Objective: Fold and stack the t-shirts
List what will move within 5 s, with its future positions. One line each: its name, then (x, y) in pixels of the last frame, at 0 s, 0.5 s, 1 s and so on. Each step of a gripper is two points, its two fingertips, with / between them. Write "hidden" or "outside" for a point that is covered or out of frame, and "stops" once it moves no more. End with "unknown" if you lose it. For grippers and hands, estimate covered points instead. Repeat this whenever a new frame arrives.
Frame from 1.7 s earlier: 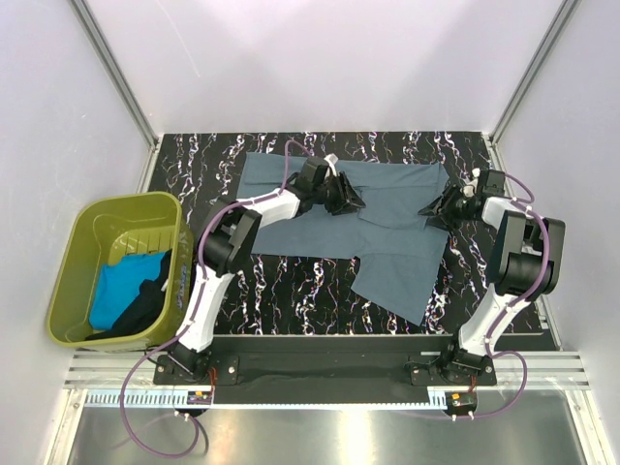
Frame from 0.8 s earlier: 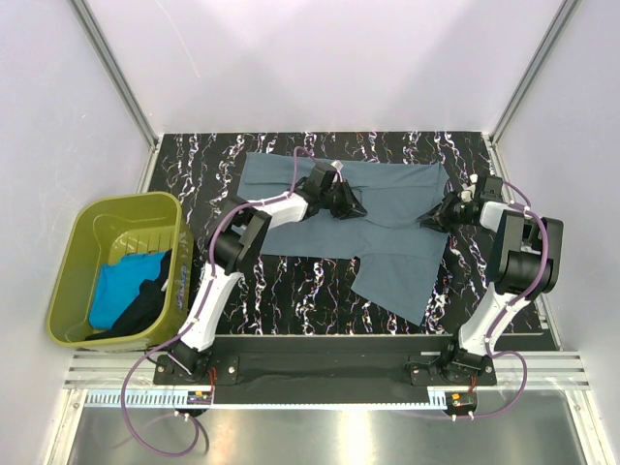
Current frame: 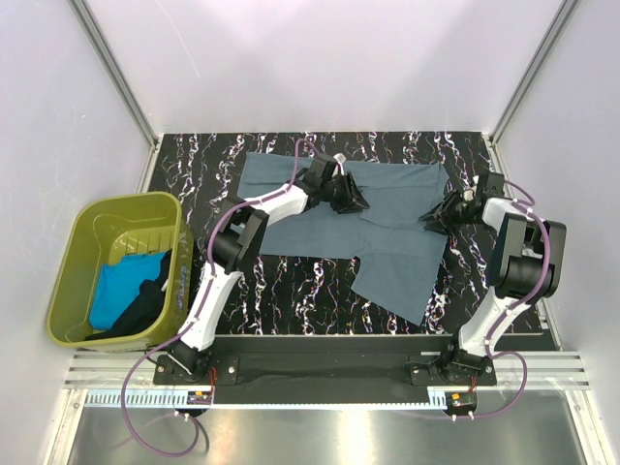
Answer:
robot's left gripper: (362, 209)/(369, 206) (365, 213)/(372, 210) (360, 210)/(368, 207) (357, 212)/(366, 208) (364, 215)/(365, 214) (361, 209)/(361, 209) (359, 210)/(359, 210) (324, 212)/(330, 209) (281, 186)/(286, 183) (268, 181)/(272, 177) (258, 191)/(265, 186)
robot's right gripper: (420, 219)/(425, 226) (420, 222)/(427, 230) (420, 223)/(424, 227) (418, 221)/(421, 226) (417, 225)/(418, 225) (418, 224)/(418, 224) (417, 235)/(417, 235) (427, 227)/(434, 236) (431, 196)/(432, 198) (425, 178)/(427, 180) (423, 170)/(440, 187)

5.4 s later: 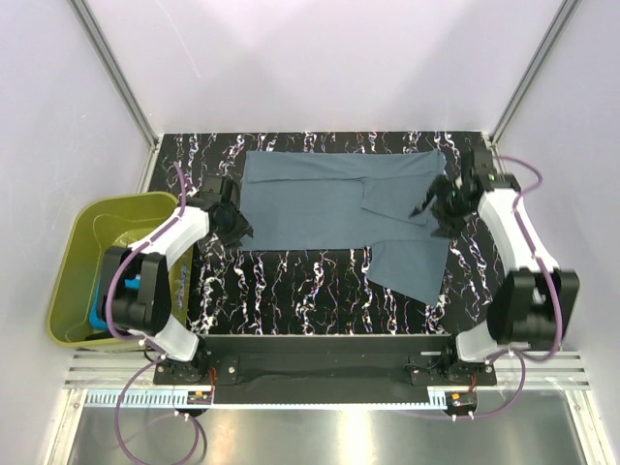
grey-blue t-shirt: (356, 212) (356, 212) (356, 212) (356, 212) (356, 212) (356, 214) (356, 218) (356, 222) (356, 220) (350, 206) (347, 199)
robot's left gripper: (242, 244)/(252, 236) (238, 255)/(247, 246) (238, 252)/(244, 247) (241, 247)/(241, 247) (243, 245)/(243, 245) (244, 245)/(244, 245) (242, 249)/(242, 249) (237, 255)/(237, 255) (240, 224)/(240, 224) (239, 202)/(239, 202) (239, 199)/(239, 199)
robot's right gripper: (410, 216)/(431, 233) (418, 236)/(441, 258) (421, 238)/(445, 260) (434, 253)/(453, 276) (440, 273)/(447, 280) (441, 276)/(443, 277) (442, 284)/(442, 284) (446, 287)/(446, 287) (458, 237)/(458, 237) (453, 193)/(453, 193) (444, 178)/(444, 178)

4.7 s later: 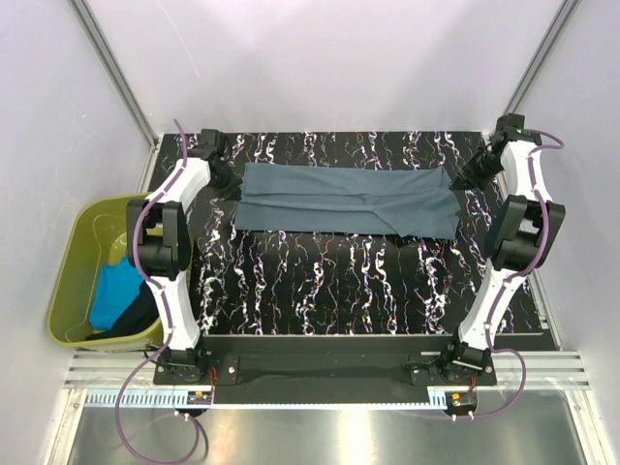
robot's left gripper: (239, 198)/(239, 198) (240, 198)/(240, 198) (241, 197)/(241, 197) (241, 195)/(241, 195) (240, 195)/(240, 195) (233, 192)/(241, 186) (271, 200)/(279, 196) (279, 213)/(286, 209) (275, 212)/(281, 208) (275, 211)/(281, 208) (277, 203)/(283, 199)
robot's right gripper: (451, 187)/(451, 187) (443, 177)/(443, 177) (443, 175)/(443, 175) (441, 176)/(441, 176) (438, 174)/(438, 174) (437, 172)/(445, 182) (373, 179)/(383, 183) (369, 196)/(369, 196) (365, 204)/(365, 204) (361, 195)/(361, 195) (359, 198)/(360, 199)

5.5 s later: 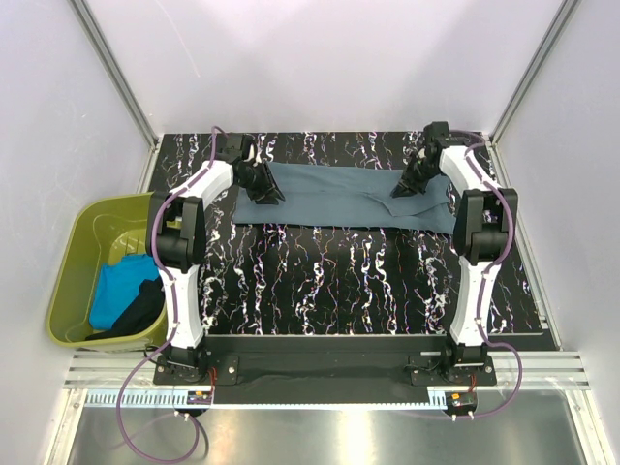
grey-blue t-shirt: (344, 197) (344, 197) (344, 197) (349, 211) (350, 230) (323, 220) (322, 228) (331, 231) stops
robot's left gripper: (278, 202)/(284, 198) (278, 202)/(283, 199) (273, 212)/(278, 209) (286, 247)/(291, 244) (304, 292)/(315, 291) (279, 240)/(293, 238) (293, 269)/(305, 265) (301, 273)/(313, 268) (283, 261)/(296, 258) (272, 300)/(286, 295) (269, 312)/(282, 308)
robot's right gripper: (390, 195)/(392, 196) (381, 216)/(382, 217) (398, 193)/(406, 202) (420, 202)/(428, 210) (422, 206)/(426, 209) (380, 165)/(385, 169) (356, 162)/(361, 165) (351, 153)/(358, 159) (358, 155)/(377, 167) (359, 277)/(382, 292) (359, 311)/(374, 323)

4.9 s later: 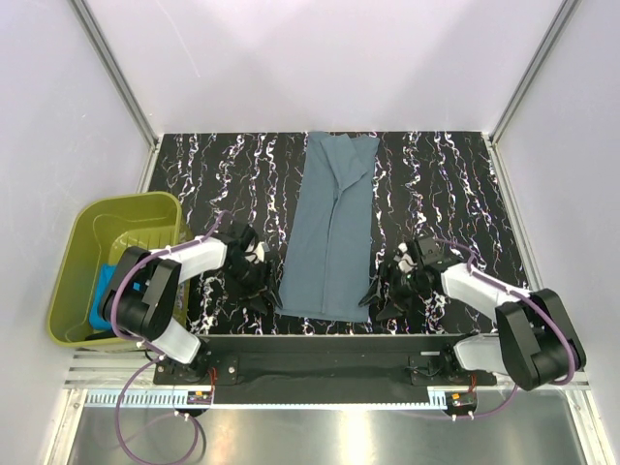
grey-blue t-shirt: (331, 231) (331, 231) (332, 231) (338, 230) (341, 213) (341, 200) stops
robot's left gripper: (268, 312)/(282, 307) (274, 309)/(283, 305) (285, 307)/(285, 307) (292, 314)/(292, 314) (311, 225)/(311, 225) (305, 205)/(305, 205) (306, 202)/(306, 202) (293, 190)/(300, 185) (317, 208)/(323, 206) (307, 238)/(312, 236) (329, 232)/(334, 230)
robot's right gripper: (360, 304)/(376, 318) (358, 307)/(370, 317) (366, 314)/(366, 314) (380, 318)/(380, 318) (386, 243)/(386, 243) (378, 207)/(378, 207) (378, 202)/(378, 202) (383, 184)/(391, 193) (364, 210)/(367, 213) (381, 241)/(383, 243) (349, 238)/(350, 239)

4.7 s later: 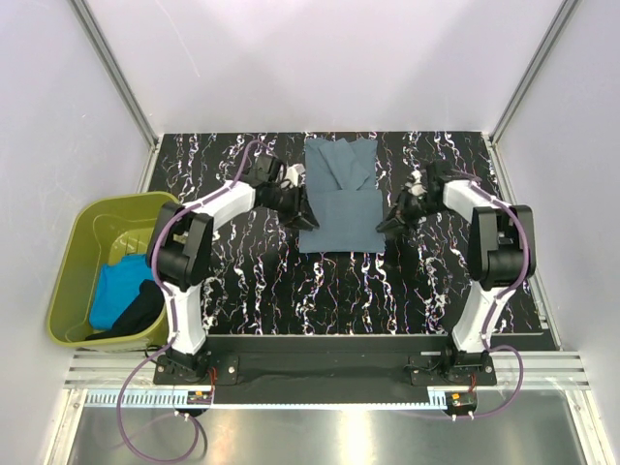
grey-blue t-shirt: (341, 198) (341, 199) (341, 200) (341, 200) (341, 200) (341, 200) (341, 201) (344, 211) (349, 237) (350, 246) (349, 240)
robot's left gripper: (314, 229)/(320, 227) (321, 251)/(326, 249) (298, 262)/(305, 259) (298, 256)/(307, 245) (295, 257)/(302, 246) (299, 250)/(302, 245) (300, 248)/(300, 248) (302, 258)/(302, 258) (305, 276)/(305, 276) (307, 282)/(307, 282) (307, 202)/(307, 202)
robot's right gripper: (376, 230)/(377, 231) (354, 253)/(355, 254) (390, 255)/(397, 264) (374, 255)/(383, 270) (381, 246)/(385, 257) (378, 243)/(382, 254) (379, 248)/(381, 254) (386, 262)/(386, 262) (396, 287)/(396, 287) (405, 305)/(405, 305) (399, 227)/(399, 227)

